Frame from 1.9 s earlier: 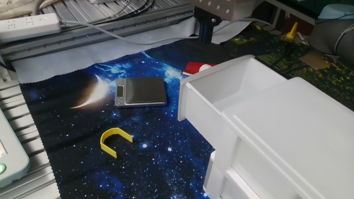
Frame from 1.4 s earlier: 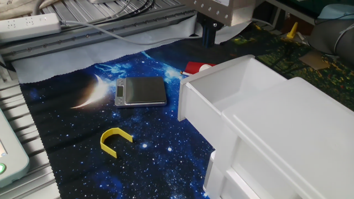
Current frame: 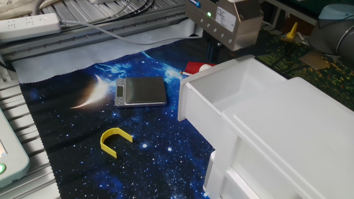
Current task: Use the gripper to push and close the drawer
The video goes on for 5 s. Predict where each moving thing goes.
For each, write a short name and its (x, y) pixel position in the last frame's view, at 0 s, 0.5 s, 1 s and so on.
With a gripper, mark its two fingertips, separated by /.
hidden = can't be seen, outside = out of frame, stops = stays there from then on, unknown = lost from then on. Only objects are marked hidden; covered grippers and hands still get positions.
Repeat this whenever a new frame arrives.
white plastic drawer: (233, 102) (233, 102) (233, 102) (233, 102) (233, 102) (233, 102) (235, 102) (236, 103) (239, 105) (241, 106) (247, 111)
gripper: (213, 58)/(211, 56) (218, 60)/(216, 59) (222, 63)/(220, 61) (223, 64)/(220, 62) (223, 64)/(220, 62) (223, 65)/(220, 63) (225, 67)/(222, 65) (226, 66)/(224, 64) (228, 67)/(225, 65) (232, 70)/(229, 68) (238, 73)/(235, 71)

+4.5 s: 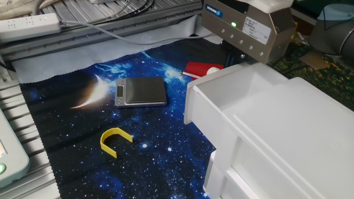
white plastic drawer: (241, 106) (247, 111) (254, 116) (263, 123) (271, 129) (275, 133) (278, 134) (280, 137) stops
gripper: (231, 70)/(228, 68) (237, 72)/(234, 70) (245, 75)/(242, 73) (253, 76)/(250, 74) (264, 78)/(260, 76) (270, 81)/(266, 79) (272, 83)/(269, 81) (273, 85)/(270, 83) (275, 86)/(272, 84) (276, 86)/(272, 84) (263, 80)/(260, 78)

